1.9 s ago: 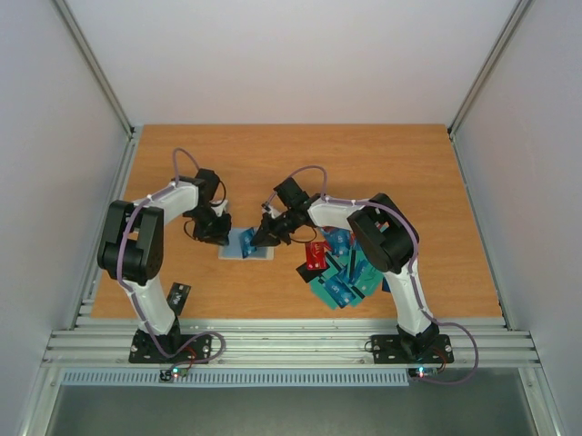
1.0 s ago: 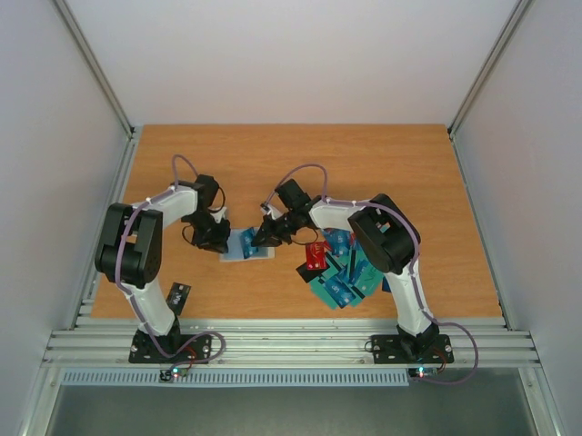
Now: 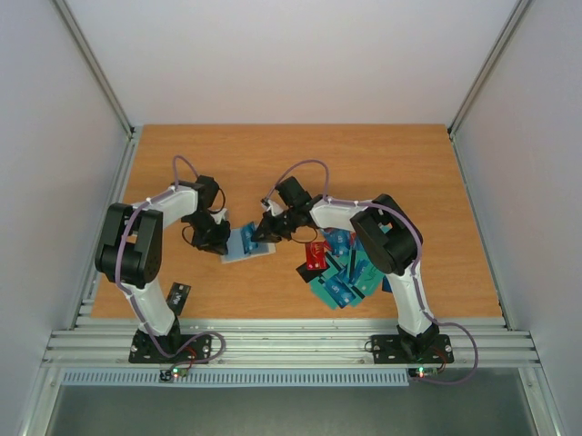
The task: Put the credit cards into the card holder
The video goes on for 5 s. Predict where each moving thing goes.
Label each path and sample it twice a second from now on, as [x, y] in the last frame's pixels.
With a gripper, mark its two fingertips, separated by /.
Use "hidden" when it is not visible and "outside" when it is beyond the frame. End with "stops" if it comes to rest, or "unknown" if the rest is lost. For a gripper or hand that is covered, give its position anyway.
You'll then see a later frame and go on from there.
blue credit card: [249, 238] [248, 239] [245, 242] [243, 244] [244, 244] [243, 245] [241, 245] [238, 245] stops
robot's right gripper: [252, 242]/[252, 242] [250, 243]/[250, 243] [247, 247]/[247, 247] [243, 251]/[249, 250] [250, 252]/[259, 250] [253, 247]/[254, 247] [257, 252]/[257, 252] [248, 251]/[248, 251] [242, 252]/[242, 252] [244, 249]/[244, 249] [246, 239]/[246, 239]

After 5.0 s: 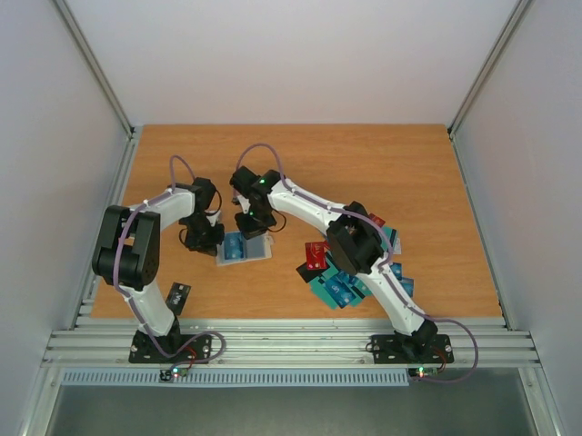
blue credit card: [234, 245] [236, 245] [237, 244] [237, 244] [237, 244] [238, 244] [240, 243] [240, 243] [243, 242] [245, 241] [254, 241]
robot's left gripper: [218, 254]/[219, 254] [221, 254]/[222, 254] [222, 253]/[223, 253] [223, 238]/[228, 237] [229, 241]/[237, 239] [226, 243]/[237, 240] [232, 243]/[242, 239] [230, 240]/[240, 237] [235, 236]/[245, 234] [241, 230]/[251, 227] [251, 225]/[261, 223]
robot's right gripper: [247, 239]/[247, 239] [243, 240]/[243, 240] [242, 240]/[242, 240] [250, 233]/[250, 233] [251, 241]/[251, 241] [251, 245]/[251, 245] [252, 245]/[252, 245] [252, 245]/[252, 245] [252, 245]/[252, 245] [253, 245]/[253, 245] [270, 234]/[270, 234]

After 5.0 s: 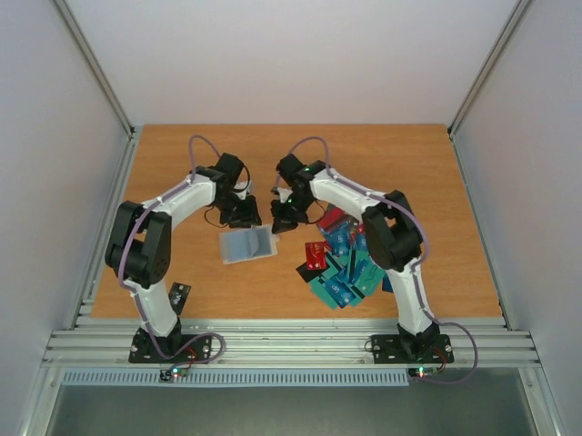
robot's left gripper: [253, 226]/[262, 224] [264, 225]/[273, 222] [280, 240]/[290, 239] [308, 250]/[312, 250] [314, 253]/[314, 253] [312, 257]/[312, 257] [312, 257]/[312, 257] [313, 258]/[313, 258] [306, 259]/[307, 259] [305, 263]/[305, 263] [307, 263]/[307, 263]
robot's right gripper: [273, 233]/[273, 233] [321, 239]/[321, 239] [324, 252]/[333, 250] [320, 248]/[330, 249] [319, 248]/[328, 249] [317, 251]/[326, 252] [316, 250]/[323, 251] [315, 249]/[321, 250] [322, 249]/[330, 249] [318, 252]/[325, 252] [313, 251]/[320, 251]

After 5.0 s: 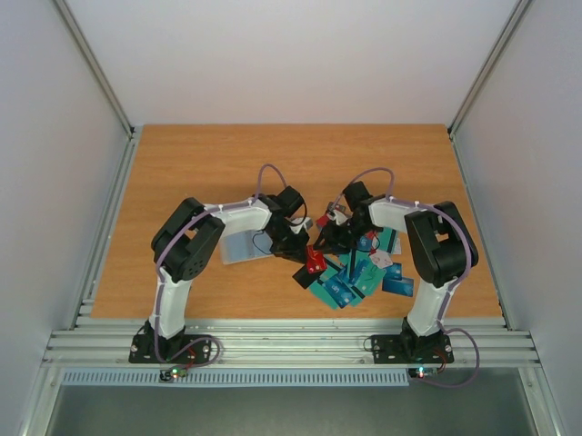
robot's left gripper: [307, 263]/[307, 263] [309, 263]/[310, 263] [308, 262]/[308, 262] [307, 261]/[307, 261] [308, 261]/[308, 261] [306, 261]/[306, 261] [294, 264]/[296, 264] [291, 257]/[306, 254] [302, 254]/[315, 249] [306, 253]/[318, 247] [315, 248]/[324, 243]
robot's right gripper: [314, 251]/[320, 251] [309, 253]/[314, 254] [315, 248]/[322, 248] [314, 249]/[321, 248] [310, 254]/[315, 254] [317, 250]/[323, 249] [333, 272]/[343, 271] [320, 253]/[330, 252] [316, 254]/[324, 253] [316, 253]/[323, 253] [309, 259]/[314, 261]

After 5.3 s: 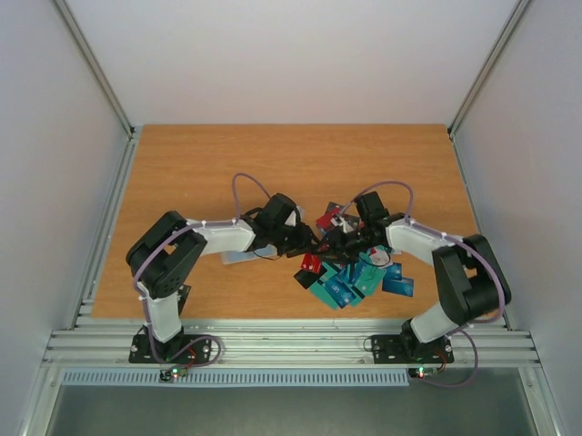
red credit card: [313, 258] hidden hidden [314, 260] [314, 260] [314, 259] [319, 265] [324, 271] [330, 277] stops
robot's left gripper: [312, 250]/[322, 246] [316, 266]/[329, 270] [302, 279]/[315, 288] [304, 255]/[329, 267] [302, 257]/[325, 267] [305, 252]/[328, 260] [305, 252]/[322, 257] [306, 252]/[322, 257] [308, 256]/[324, 260] [322, 257]/[338, 264] [340, 263]/[354, 270]
robot's right gripper: [313, 256]/[318, 257] [331, 267]/[340, 267] [336, 267]/[345, 267] [338, 265]/[347, 264] [341, 267]/[350, 266] [341, 267]/[350, 266] [341, 268]/[351, 267] [341, 268]/[350, 267] [339, 264]/[348, 263] [354, 278]/[366, 279] [373, 281]/[390, 286]

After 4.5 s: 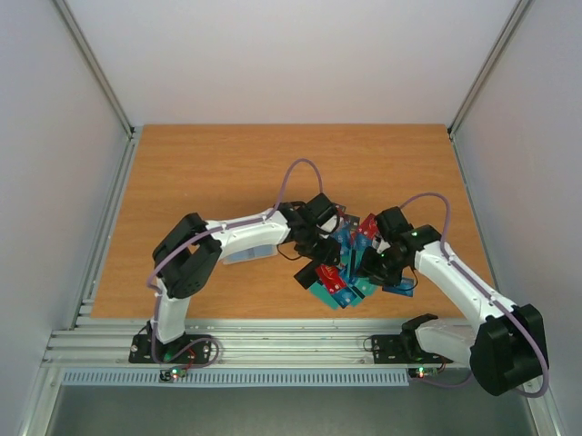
teal credit card: [369, 280] [369, 280] [369, 280] [361, 292] [353, 304] [349, 307] stops
robot's left gripper: [323, 257]/[340, 264] [340, 264]/[353, 270] [321, 270]/[335, 277] [320, 272]/[334, 279] [321, 275]/[335, 283] [330, 287]/[340, 293] [349, 293]/[353, 295] stops
robot's right gripper: [355, 279]/[368, 280] [374, 280]/[391, 286] [377, 267]/[390, 270] [370, 276]/[381, 280] [355, 291]/[364, 294] [355, 292]/[371, 296] [355, 305]/[372, 310] [348, 313]/[363, 318] [344, 318]/[358, 323] [344, 320]/[353, 323] [345, 319]/[350, 321]

